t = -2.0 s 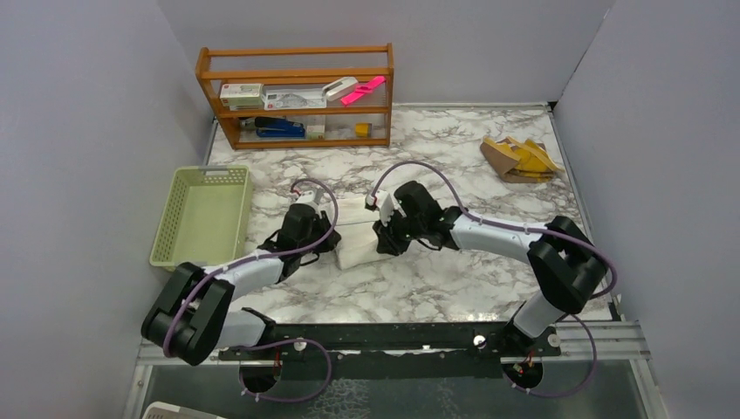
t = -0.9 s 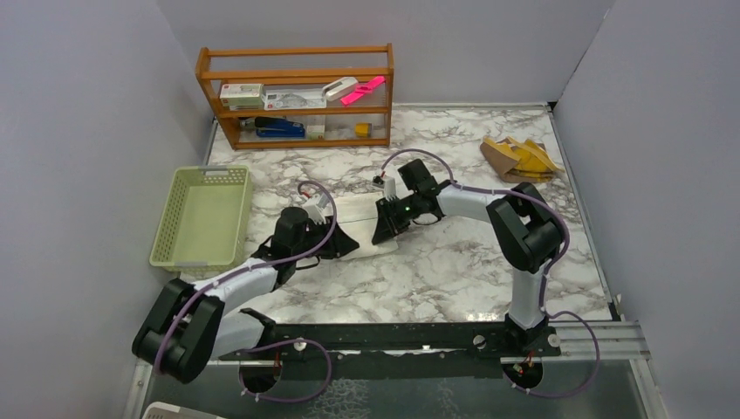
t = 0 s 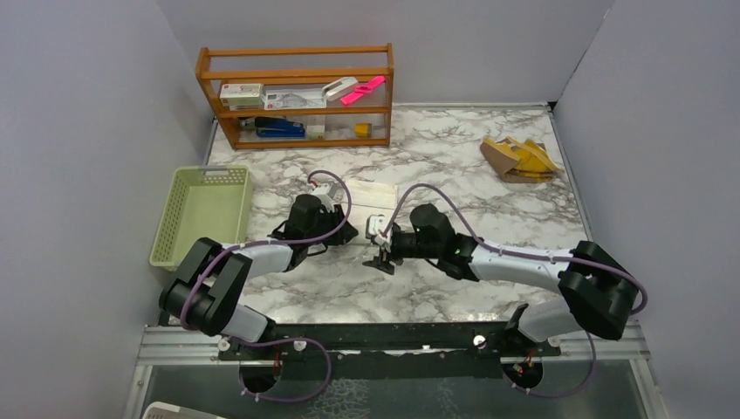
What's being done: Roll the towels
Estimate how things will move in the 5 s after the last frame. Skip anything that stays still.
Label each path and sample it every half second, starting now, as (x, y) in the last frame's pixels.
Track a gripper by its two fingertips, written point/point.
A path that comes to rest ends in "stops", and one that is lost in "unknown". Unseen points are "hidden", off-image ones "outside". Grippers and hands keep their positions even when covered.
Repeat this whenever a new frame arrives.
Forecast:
white towel: (369, 211) (370, 208) (370, 208) (364, 211) (358, 226) (362, 236) (361, 231) (365, 223) stops
robot's left gripper: (351, 231)/(356, 231) (351, 228)/(356, 228) (351, 227)/(355, 227) (328, 206)/(336, 205) (323, 213)/(331, 212) (332, 225)/(339, 224) (349, 239)/(356, 239) (345, 237)/(352, 236) (345, 235)/(353, 235) (345, 235)/(353, 235) (336, 234)/(344, 233)
robot's right gripper: (364, 260)/(367, 235) (363, 247)/(364, 225) (364, 241)/(364, 226) (360, 231)/(361, 225) (357, 244)/(359, 241) (362, 249)/(363, 249) (358, 244)/(360, 244) (366, 234)/(374, 222) (359, 265)/(363, 228) (357, 252)/(360, 224) (361, 249)/(364, 231)

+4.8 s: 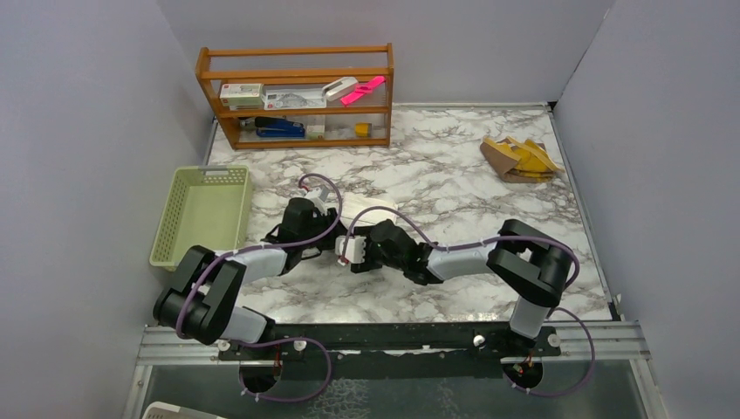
white towel: (365, 223) (364, 225) (365, 226) (364, 225) (362, 225) (361, 225) (361, 227) (362, 234) (362, 243) (362, 245) (359, 249)
robot's left gripper: (344, 236)/(352, 235) (325, 221)/(334, 220) (331, 223)/(340, 222) (330, 221)/(339, 220) (323, 216)/(333, 215) (312, 208)/(322, 205) (314, 209)/(324, 207) (323, 215)/(332, 213) (344, 220)/(351, 219) (355, 227)/(358, 226) (352, 227)/(356, 226)
robot's right gripper: (360, 252)/(361, 230) (362, 247)/(366, 232) (362, 231)/(366, 221) (368, 217)/(383, 189) (382, 209)/(404, 190) (363, 249)/(377, 224) (354, 248)/(361, 230) (355, 255)/(356, 250) (356, 261)/(357, 257) (356, 263)/(357, 259) (351, 271)/(351, 266)

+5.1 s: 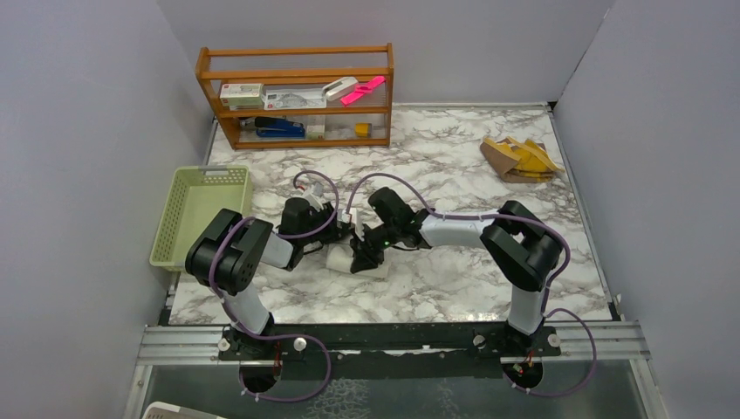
white towel: (358, 250) (354, 262) (353, 264) (353, 263) (353, 262) (349, 260) (347, 260) (345, 261) (345, 262) (346, 258) (346, 255)
robot's left gripper: (352, 227)/(355, 226) (350, 225)/(353, 224) (347, 223)/(351, 221) (347, 222)/(350, 221) (347, 222)/(350, 220) (347, 220)/(350, 219) (347, 221)/(350, 219) (347, 221)/(350, 219) (343, 220)/(347, 218) (320, 200)/(330, 195) (333, 246)/(333, 246)
robot's right gripper: (351, 272)/(351, 267) (351, 306)/(350, 297) (355, 313)/(354, 297) (354, 298)/(356, 279) (355, 291)/(359, 273) (349, 282)/(350, 276) (345, 288)/(346, 280) stops

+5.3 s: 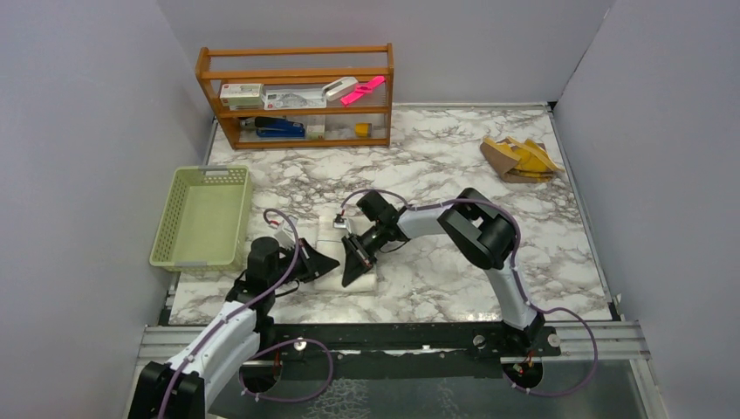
white towel: (346, 253) (348, 245) (343, 239) (340, 236) stops
robot's left gripper: (339, 263)/(339, 263) (341, 267)/(341, 267) (336, 255)/(336, 255) (329, 253)/(329, 253) (329, 253)/(329, 253) (329, 253)/(329, 253) (329, 253)/(329, 253) (328, 251)/(328, 251) (318, 221)/(318, 221) (324, 248)/(324, 248) (326, 244)/(326, 244)
robot's right gripper: (345, 284)/(346, 283) (350, 272)/(351, 272) (341, 263)/(344, 263) (355, 239)/(360, 231) (353, 270)/(351, 255) (344, 274)/(338, 248) (341, 271)/(336, 248) (338, 263)/(337, 260) (333, 255)/(333, 252) (334, 255)/(334, 253) (333, 262)/(337, 249)

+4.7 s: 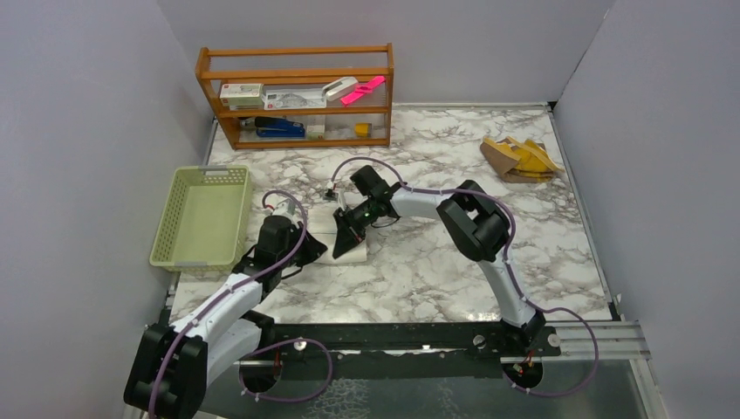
white towel: (336, 236) (336, 235) (336, 235) (336, 235) (337, 233) (340, 223) (343, 216) stops
robot's left gripper: (326, 246)/(326, 246) (324, 243)/(324, 243) (324, 244)/(324, 243) (324, 244)/(324, 244) (323, 244)/(323, 244) (318, 225)/(318, 225) (321, 232)/(321, 232) (330, 221)/(330, 221) (338, 210)/(339, 210) stops
robot's right gripper: (334, 257)/(335, 256) (338, 257)/(346, 237) (342, 273)/(342, 237) (333, 266)/(331, 236) (334, 257)/(333, 247) (334, 237)/(335, 230) (343, 229)/(344, 227) (344, 229)/(344, 228) (343, 229)/(344, 228) (344, 227)/(346, 225) (363, 195)/(384, 172)

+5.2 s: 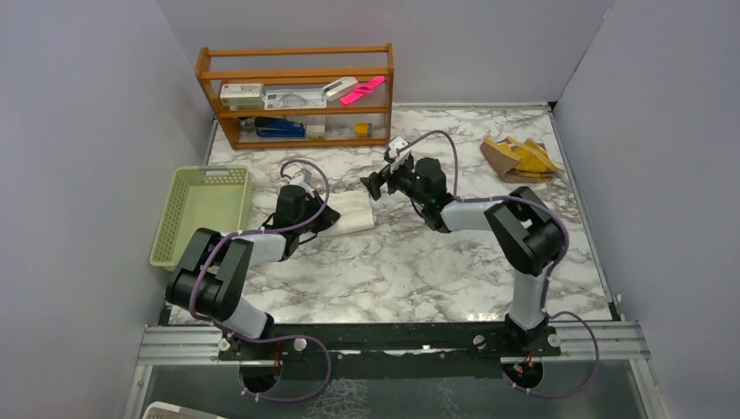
white towel: (346, 214) (345, 214) (345, 214) (345, 214) (344, 219) (336, 235) stops
robot's left gripper: (338, 214)/(338, 214) (338, 214)/(338, 214) (341, 213)/(341, 213) (340, 214)/(340, 214) (314, 196)/(317, 194) (313, 201)/(316, 199) (318, 217)/(321, 215) (322, 235)/(325, 233) (320, 233)/(323, 231) stops
robot's right gripper: (361, 178)/(384, 157) (340, 237)/(346, 204) (345, 246)/(343, 214) (341, 239)/(339, 220) (340, 231)/(339, 223) (332, 245)/(333, 240) (330, 241)/(332, 239) (328, 242)/(332, 239) (339, 242)/(349, 223) (341, 261)/(337, 228) (337, 245)/(333, 224)

